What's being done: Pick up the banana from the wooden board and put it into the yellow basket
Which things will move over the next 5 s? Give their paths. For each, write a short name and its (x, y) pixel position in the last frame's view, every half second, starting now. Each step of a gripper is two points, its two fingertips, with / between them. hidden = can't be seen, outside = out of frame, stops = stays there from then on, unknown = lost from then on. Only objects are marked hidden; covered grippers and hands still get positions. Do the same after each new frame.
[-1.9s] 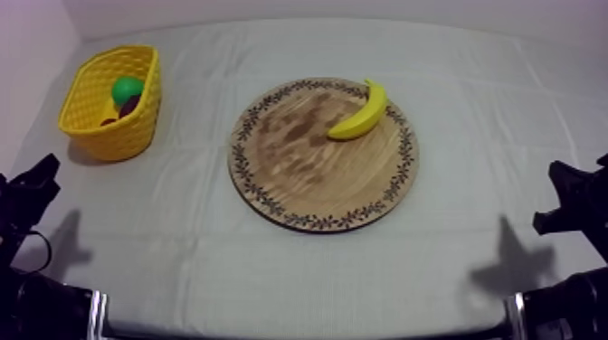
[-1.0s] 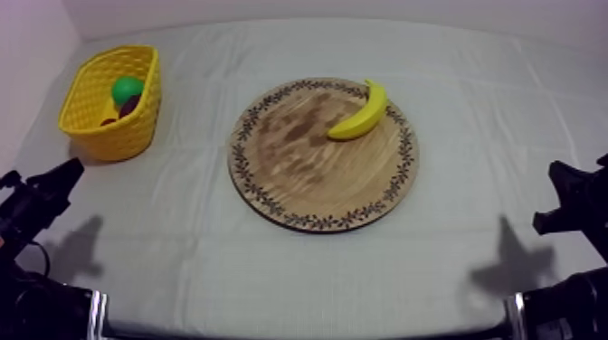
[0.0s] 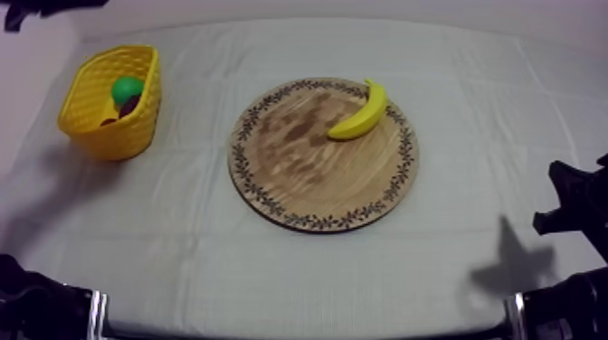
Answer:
robot's left gripper: (102, 5)/(102, 5) outside (320, 47)/(320, 47) (333, 76)/(378, 68) (320, 71)/(391, 58) (333, 47)/(388, 66) (333, 37)/(376, 77) (340, 72)/(379, 110) (348, 97)/(383, 132) (343, 97)/(378, 127) (345, 112)/(372, 138)

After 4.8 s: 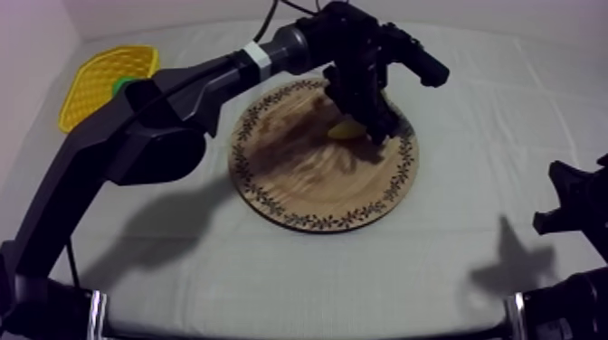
yellow banana: (363, 115) (363, 97) (363, 76) (358, 36) (276, 24) (194, 34) (115, 50) (88, 71) (97, 95) (100, 106) (100, 109)
dark red fruit: hidden hidden hidden (110, 126) (110, 126) (110, 126) (110, 126) (110, 122) (110, 114) stops
robot's left gripper: (342, 106)/(375, 136) (352, 118)/(365, 132) (348, 79)/(362, 91) (349, 34)/(366, 47) (275, 30)/(292, 39) (186, 29)/(203, 33) (110, 47)/(126, 47) (82, 70)/(99, 68) (89, 96)/(120, 90) (86, 83)/(125, 75) (58, 71)/(108, 59)

